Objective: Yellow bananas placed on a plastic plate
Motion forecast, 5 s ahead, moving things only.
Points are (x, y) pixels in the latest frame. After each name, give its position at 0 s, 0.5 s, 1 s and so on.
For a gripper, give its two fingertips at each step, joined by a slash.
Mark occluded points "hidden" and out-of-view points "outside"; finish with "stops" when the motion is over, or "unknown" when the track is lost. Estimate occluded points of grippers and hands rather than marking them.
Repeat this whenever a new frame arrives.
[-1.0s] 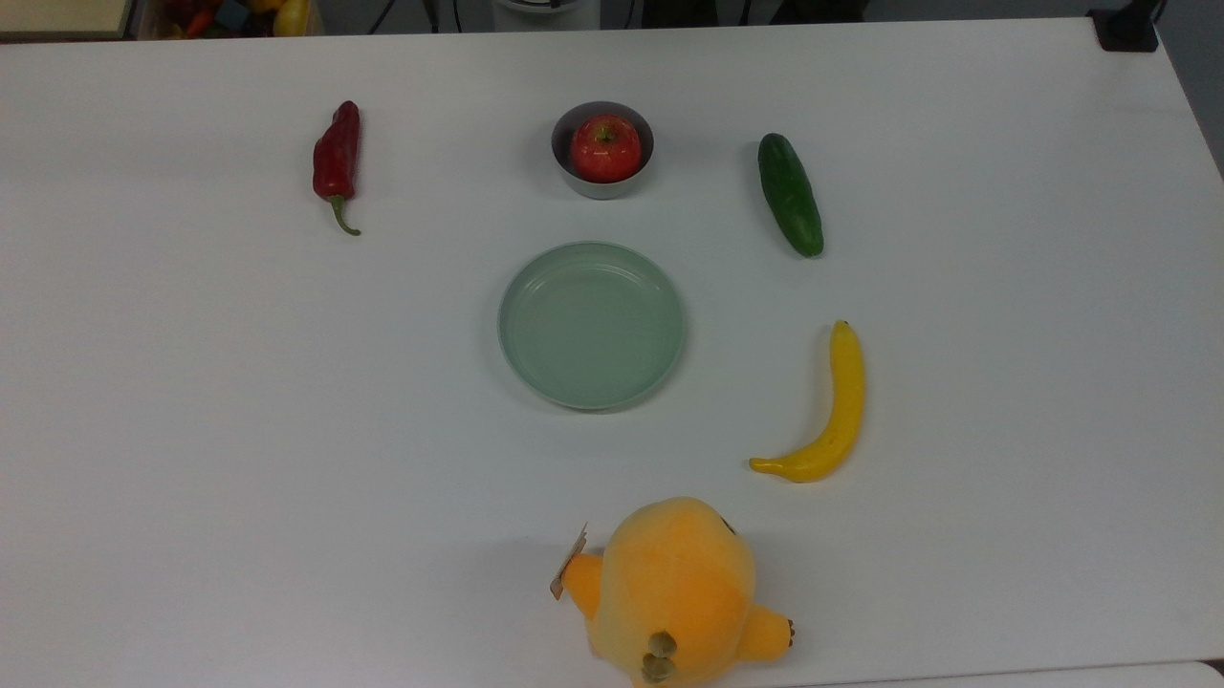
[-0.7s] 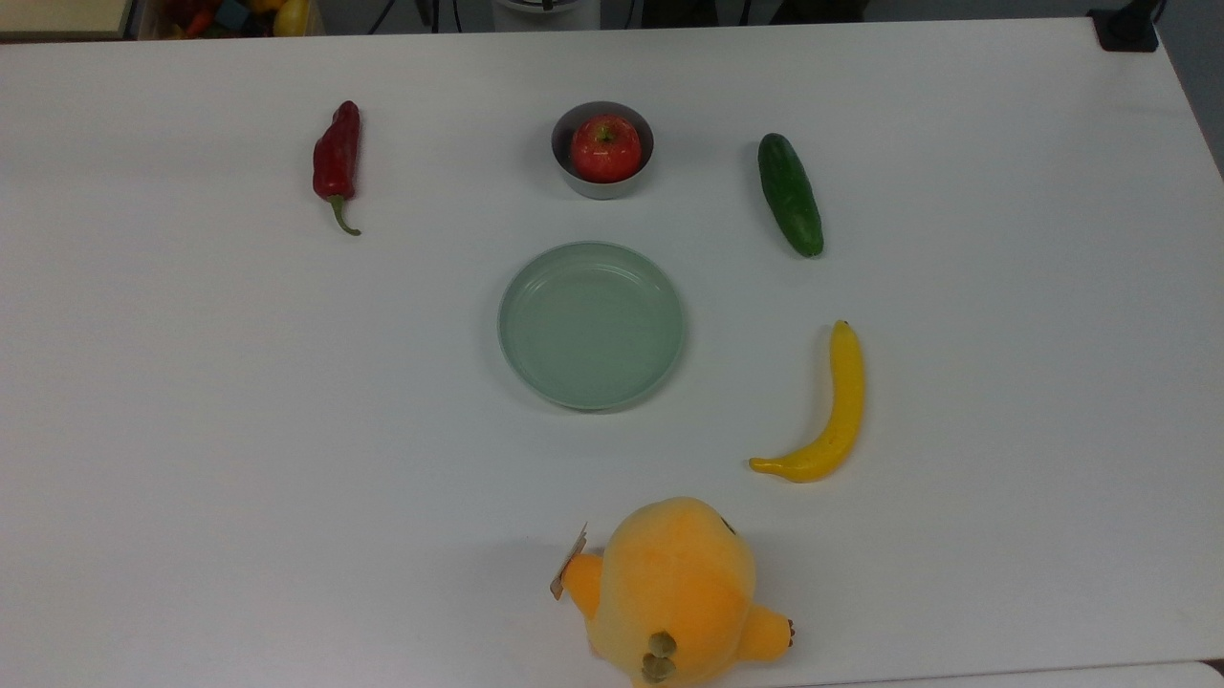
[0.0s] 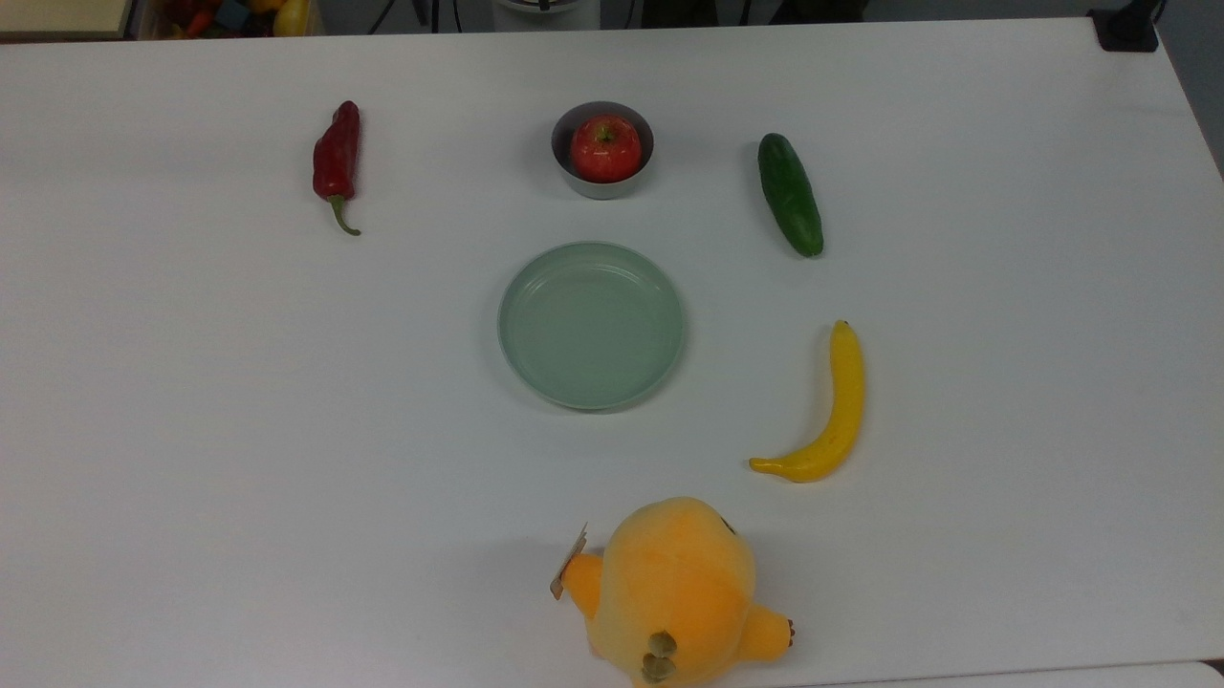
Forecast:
yellow banana: (834, 419) (834, 419) (834, 419) (834, 419) (834, 419) (834, 419) (834, 419) (831, 423) (830, 404) (801, 322) (685, 226)
gripper: (428, 18)/(538, 5) (427, 24)/(535, 11) (507, 109)/(614, 101) (698, 222)/(802, 235) (768, 339)/(863, 348) (775, 388)/(865, 393) (793, 403)/(878, 404) (825, 410)/(857, 409) (839, 403)/(869, 403) (798, 305)/(833, 307) (683, 184)/(717, 180)

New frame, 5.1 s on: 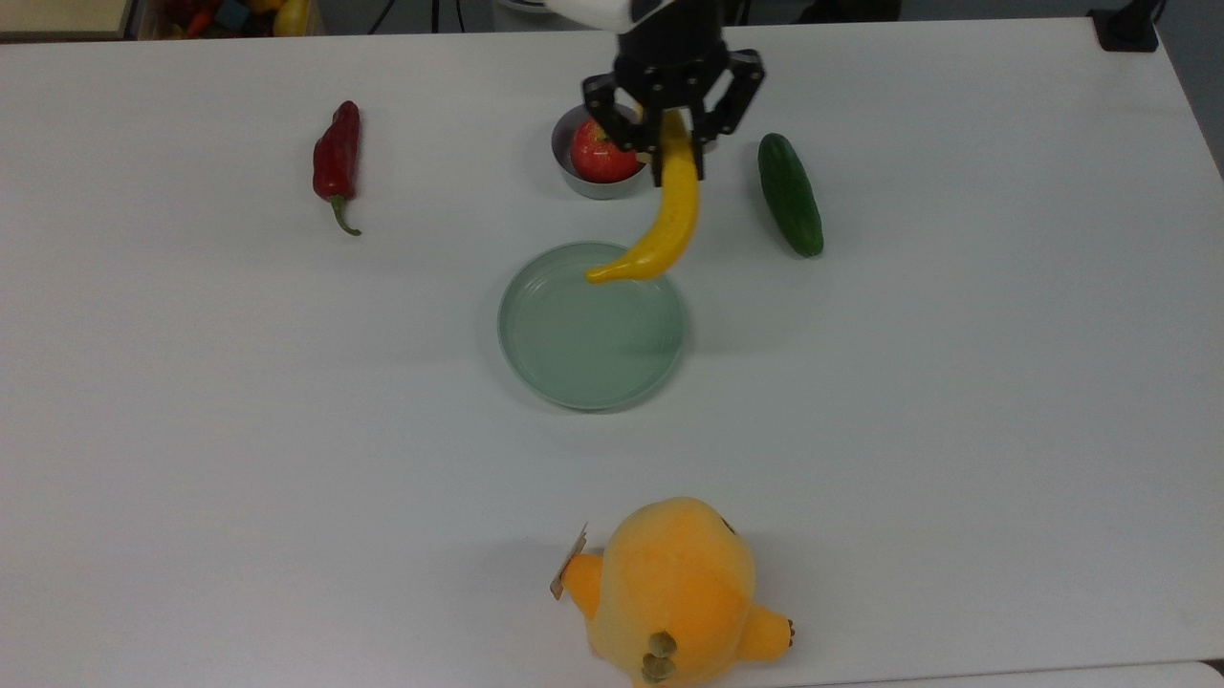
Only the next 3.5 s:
yellow banana: (667, 212) (590, 245) (586, 313) (584, 333) stops
gripper: (660, 180)/(694, 174) (580, 210)/(610, 203) (577, 297)/(604, 292) (569, 311)/(618, 302) (547, 265)/(637, 256) (457, 63)/(559, 68) outside/(541, 5) (445, 42)/(551, 44)

